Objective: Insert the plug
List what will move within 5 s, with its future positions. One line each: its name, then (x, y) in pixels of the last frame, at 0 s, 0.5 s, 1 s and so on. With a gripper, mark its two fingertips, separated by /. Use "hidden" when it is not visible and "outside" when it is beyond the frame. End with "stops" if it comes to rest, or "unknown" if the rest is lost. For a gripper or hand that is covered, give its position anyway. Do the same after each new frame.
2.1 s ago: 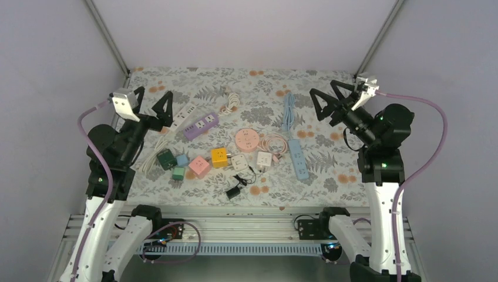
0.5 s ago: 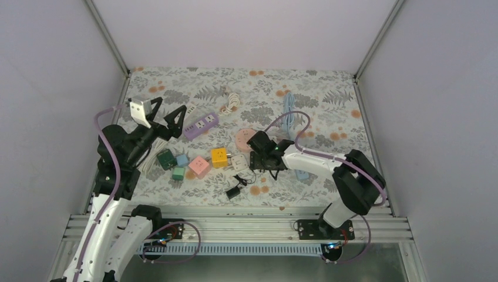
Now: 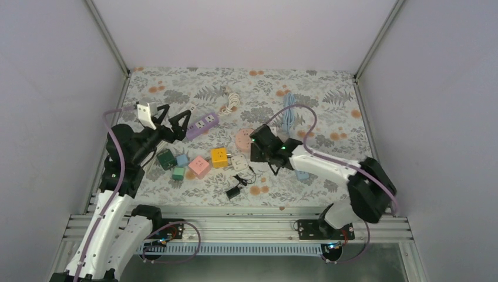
white cube plug adapter: hidden (239, 121) (228, 121) (225, 127) (221, 130) (219, 132) hidden hidden hidden hidden hidden
robot's left gripper: (168, 106)/(189, 111) (193, 100)/(206, 108) (215, 112)/(226, 115) (222, 126)/(231, 124) (219, 132)/(227, 129) (213, 133)/(226, 131) (237, 126)/(252, 126) (242, 128)/(257, 127) (241, 127)/(255, 126) stops
robot's right gripper: (252, 151)/(267, 151) (232, 128)/(245, 119) (222, 131)/(229, 117) (219, 136)/(225, 122) (218, 139)/(226, 122) (241, 137)/(260, 126) (281, 126)/(303, 132) (289, 130)/(311, 138) stops

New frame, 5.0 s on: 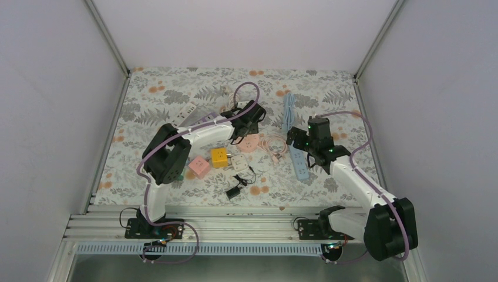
robot's left gripper: (239, 125)/(253, 124) (238, 127)/(252, 125) (237, 128)/(251, 126) (237, 131)/(251, 130) (239, 129)/(253, 128) (242, 125)/(255, 125) (241, 122)/(257, 124) (234, 107)/(258, 109) (191, 113)/(215, 110) (152, 125)/(176, 117) (148, 129)/(172, 120)
robot's right gripper: (289, 132)/(310, 140) (290, 133)/(311, 140) (290, 133)/(311, 141) (291, 133)/(311, 141) (291, 133)/(312, 141) (292, 135)/(313, 142) (293, 134)/(315, 142) (292, 132)/(313, 138) (245, 133)/(266, 132) (211, 154)/(230, 148) (209, 151)/(227, 146)

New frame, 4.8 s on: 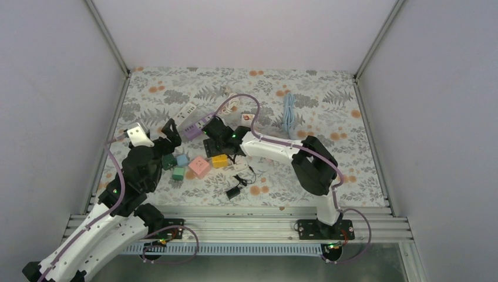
yellow cube plug adapter: (219, 158) (221, 159) (233, 126) (245, 112) (249, 115) (250, 117) (249, 114) (244, 113) (242, 120) (238, 121) (235, 124)
robot's left gripper: (148, 129)/(172, 120) (151, 129)/(175, 120) (174, 123)/(197, 121) (217, 111)/(234, 127) (238, 103)/(247, 131) (245, 111)/(247, 133) (246, 111)/(248, 130) (238, 108)/(239, 126) (236, 115)/(236, 131) (233, 116)/(233, 133) (231, 118)/(230, 136)
robot's right gripper: (208, 148)/(225, 143) (212, 153)/(226, 149) (224, 121)/(238, 123) (245, 100)/(251, 107) (252, 105)/(252, 113) (254, 108)/(253, 116) (255, 106)/(253, 116) (252, 104)/(262, 95) (239, 123)/(247, 98) (233, 130)/(236, 107) (232, 137)/(233, 113)

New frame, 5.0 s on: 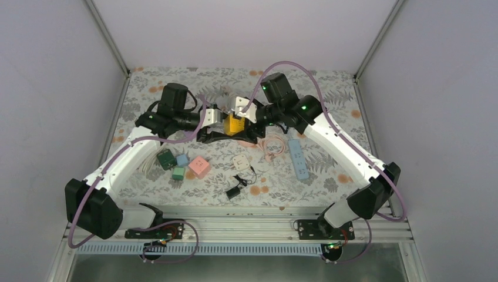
yellow cube plug adapter: (235, 125) (235, 123) (241, 111) (248, 117) (249, 131) (249, 139) (248, 135) (248, 135) (248, 135) (252, 135) (261, 131)
round pink power socket: (247, 136) (247, 136) (247, 136) (247, 136) (247, 136) (247, 136) (247, 136) (247, 135) (247, 135) (249, 134) (259, 129)
blue power strip: (298, 159) (298, 159) (298, 159) (298, 159) (298, 159) (298, 159) (298, 159) (298, 159) (298, 159) (301, 158) (313, 156)
robot's left gripper: (231, 119)/(230, 136) (230, 117)/(230, 138) (209, 87)/(225, 111) (171, 85)/(198, 95) (174, 96)/(199, 104) (169, 99)/(195, 109) (173, 101)/(199, 110) (175, 101)/(200, 110) stops
robot's right gripper: (232, 138)/(233, 114) (233, 136)/(234, 119) (236, 117)/(245, 103) (242, 117)/(256, 112) (244, 135)/(258, 133) (242, 135)/(256, 135) (242, 131)/(256, 131) (242, 130)/(257, 131) (242, 131)/(256, 133) (249, 133)/(263, 132) (256, 130)/(269, 127)

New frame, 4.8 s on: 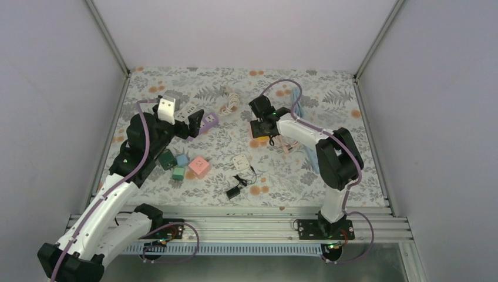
yellow cube plug adapter: (261, 132) (260, 129) (259, 125) (258, 121) stops
round pink power socket: (259, 130) (258, 127) (257, 123) stops
blue power strip: (313, 157) (313, 154) (313, 152) (313, 150) (313, 149) (314, 149) (313, 149) (304, 149) (299, 148) stops
robot's left gripper: (177, 102)/(202, 111) (177, 102)/(202, 111) (178, 103)/(203, 111) (176, 102)/(201, 110) (164, 104)/(192, 111) (164, 104)/(191, 113) (174, 108)/(198, 116) (181, 120)/(202, 118) (183, 136)/(202, 132) (192, 157)/(214, 157) (192, 163)/(212, 163)
robot's right gripper: (256, 131)/(270, 128) (255, 127)/(269, 124) (254, 123)/(268, 120) (253, 120)/(266, 117) (252, 105)/(276, 102) (293, 114)/(313, 125) (309, 133)/(327, 147) (296, 142)/(314, 153) (290, 137)/(307, 146) (288, 134)/(307, 142) (286, 133)/(305, 140)

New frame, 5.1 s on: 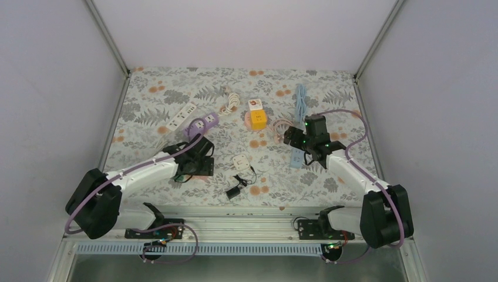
pink cube plug adapter: (201, 170) hidden (225, 155) (226, 151) (223, 151) (223, 144) (235, 115) (235, 102) (235, 99) stops
robot's left gripper: (192, 167)/(211, 168) (200, 164)/(216, 166) (215, 152)/(229, 155) (218, 149)/(229, 153) (217, 149)/(228, 153) (212, 139)/(229, 146) (182, 101)/(208, 111) (204, 109)/(227, 125) (221, 99)/(246, 116) (224, 97)/(245, 106) (229, 97)/(247, 105)
robot's right gripper: (285, 133)/(304, 140) (278, 133)/(296, 137) (237, 157)/(248, 141) (225, 167)/(236, 148) (223, 161)/(237, 143) (223, 155)/(234, 142) (232, 125)/(242, 120) (236, 106)/(241, 111) (236, 103)/(237, 112) stops

